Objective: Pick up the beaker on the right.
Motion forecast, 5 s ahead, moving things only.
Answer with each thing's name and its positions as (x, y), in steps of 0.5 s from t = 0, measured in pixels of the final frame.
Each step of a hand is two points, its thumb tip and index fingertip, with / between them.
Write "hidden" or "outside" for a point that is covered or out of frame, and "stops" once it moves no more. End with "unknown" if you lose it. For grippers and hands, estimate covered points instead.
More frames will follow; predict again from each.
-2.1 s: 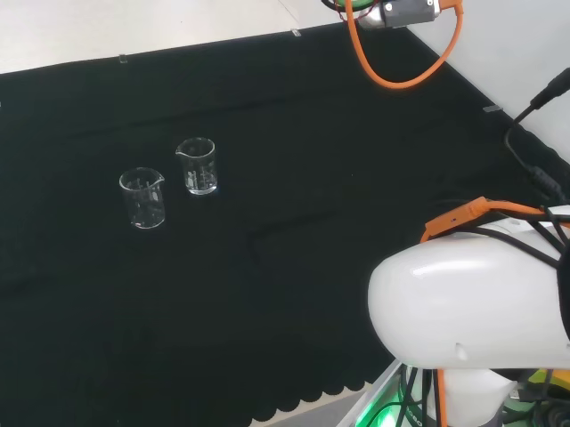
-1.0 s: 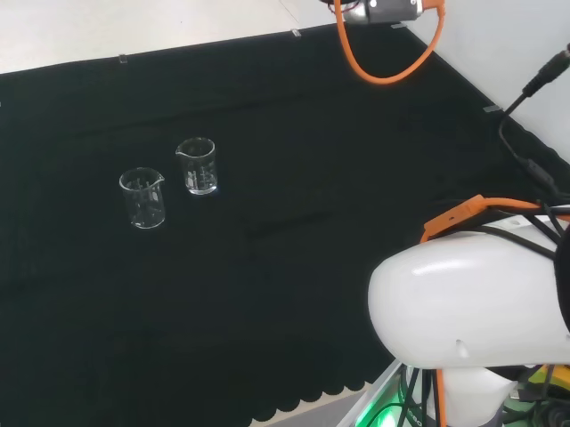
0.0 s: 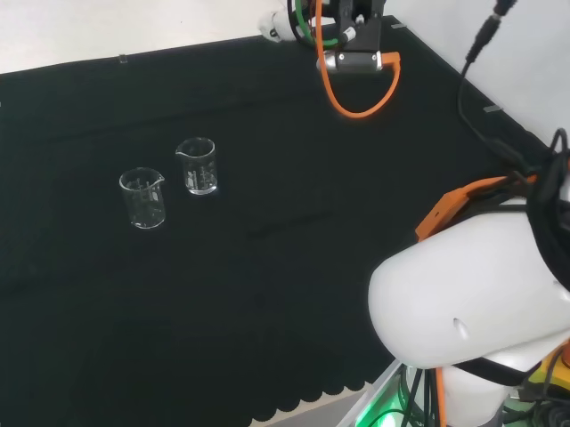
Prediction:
white and black robot hand: (262, 25)/(266, 0) (251, 50)/(255, 19) (241, 74)/(244, 39) (233, 79)/(237, 42) (227, 102)/(232, 65) (227, 120)/(234, 85) (229, 136)/(235, 99) (225, 150)/(229, 110) (220, 155)/(222, 114) (215, 160)/(215, 117) (211, 165)/(210, 122)

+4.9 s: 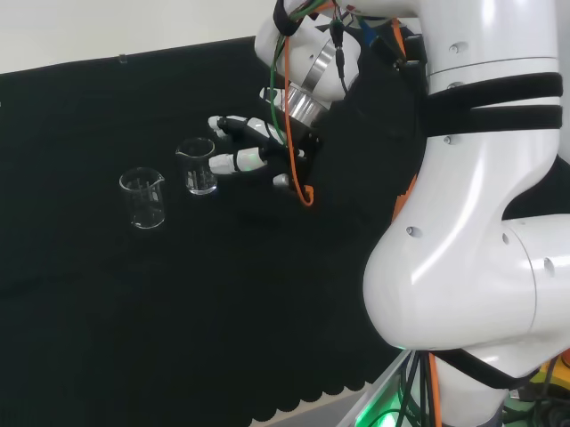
white and black robot hand: (212, 165)/(211, 122) (208, 166)/(206, 123) (203, 168)/(202, 125) (199, 170)/(198, 127) (196, 172)/(196, 128) (192, 170)/(190, 130) (189, 172)/(186, 132) (188, 173)/(185, 134) (187, 173)/(184, 135) (187, 174)/(184, 136) (186, 173)/(183, 141)

